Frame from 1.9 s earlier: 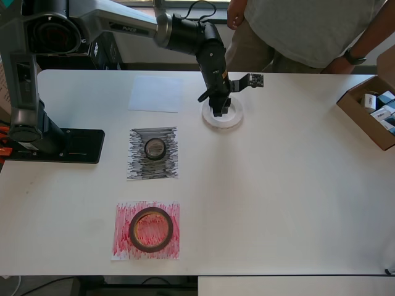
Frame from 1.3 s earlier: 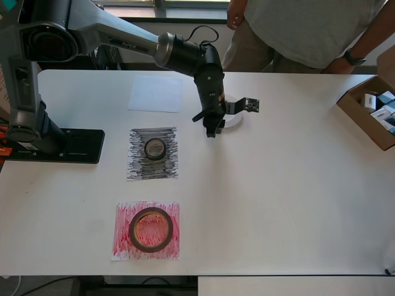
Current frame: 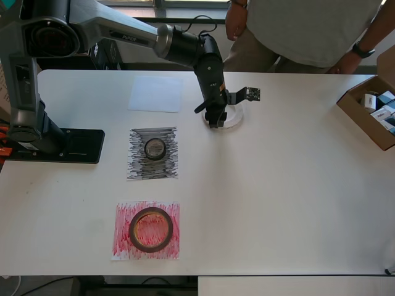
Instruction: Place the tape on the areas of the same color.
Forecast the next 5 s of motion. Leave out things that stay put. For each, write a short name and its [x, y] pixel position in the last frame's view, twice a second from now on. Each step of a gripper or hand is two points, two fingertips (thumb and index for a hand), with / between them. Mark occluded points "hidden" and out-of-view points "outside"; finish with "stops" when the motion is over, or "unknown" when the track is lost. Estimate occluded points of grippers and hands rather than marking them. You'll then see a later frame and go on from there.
white tape roll: [223, 112] [223, 112] [223, 112] [223, 112] [222, 113] [215, 105] [194, 85] [157, 79] [155, 88] stops
human hand on the left: [237, 36]/[233, 40] [235, 39]/[231, 43] [222, 21]/[219, 24] [215, 9]/[213, 13] [217, 6]/[215, 9] [216, 5]/[213, 9] [210, 10]/[207, 14] [208, 8]/[206, 12] [208, 12]/[206, 16] stops
human hand on the right: [329, 72]/[334, 78] [331, 60]/[330, 65] [314, 36]/[313, 41] [304, 22]/[303, 28] [303, 21]/[302, 27] [303, 20]/[303, 27] [302, 19]/[302, 26] [299, 22]/[300, 28] [299, 23]/[299, 29] [298, 23]/[298, 29] [296, 22]/[297, 28]
robot's right gripper: [221, 112]/[221, 121] [220, 118]/[219, 127] [218, 117]/[218, 125] [218, 117]/[218, 125] [218, 121]/[218, 128] [218, 117]/[218, 121] [195, 88]/[196, 92] [160, 86]/[163, 90] [161, 95]/[163, 99] [161, 98]/[163, 101] [162, 99]/[164, 102]

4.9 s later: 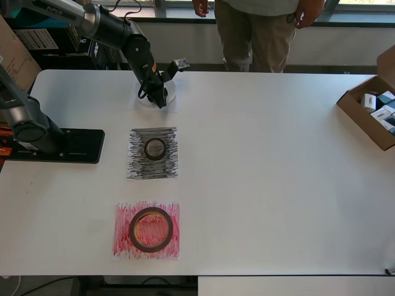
human hand on the left: [206, 13]/[204, 17] [204, 12]/[203, 16] [205, 10]/[203, 14] [206, 11]/[205, 15] [205, 11]/[203, 16] [202, 19]/[200, 23] [202, 20]/[200, 25] [204, 10]/[202, 14] [201, 18]/[199, 23] [198, 27]/[195, 32] [198, 24]/[195, 28]
human hand on the right: [297, 22]/[297, 28] [294, 21]/[295, 28] [294, 21]/[295, 27] [295, 21]/[296, 28] [293, 27]/[293, 33] [294, 32]/[295, 38] [297, 28]/[296, 35] [295, 28]/[295, 35] [292, 38]/[292, 44] [289, 47]/[288, 54] [287, 60]/[288, 66]
robot's right gripper: [161, 99]/[163, 102] [164, 98]/[166, 102] [160, 98]/[163, 101] [160, 98]/[165, 105] [162, 94]/[167, 101] [160, 91]/[165, 99] [161, 86]/[167, 94] [163, 87]/[169, 95] [169, 84]/[174, 92] [167, 70]/[172, 80] [117, 59]/[117, 60]

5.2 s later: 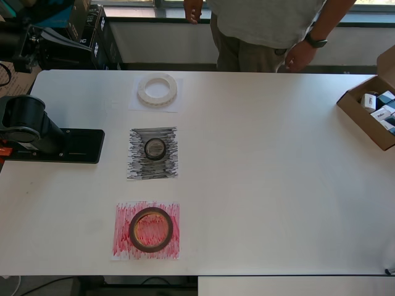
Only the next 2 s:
human hand on the left: [197, 20]/[194, 23] [204, 28]/[201, 33] [200, 35]/[197, 40] [198, 39]/[195, 44] [202, 36]/[200, 41]
human hand on the right: [286, 65]/[288, 71] [294, 67]/[296, 73] [293, 68]/[296, 74] [294, 69]/[296, 75] [298, 67]/[300, 73]
robot's right gripper: [93, 54]/[93, 54] [76, 58]/[75, 58] [93, 69]/[93, 69] [100, 83]/[100, 83] [106, 95]/[106, 95]

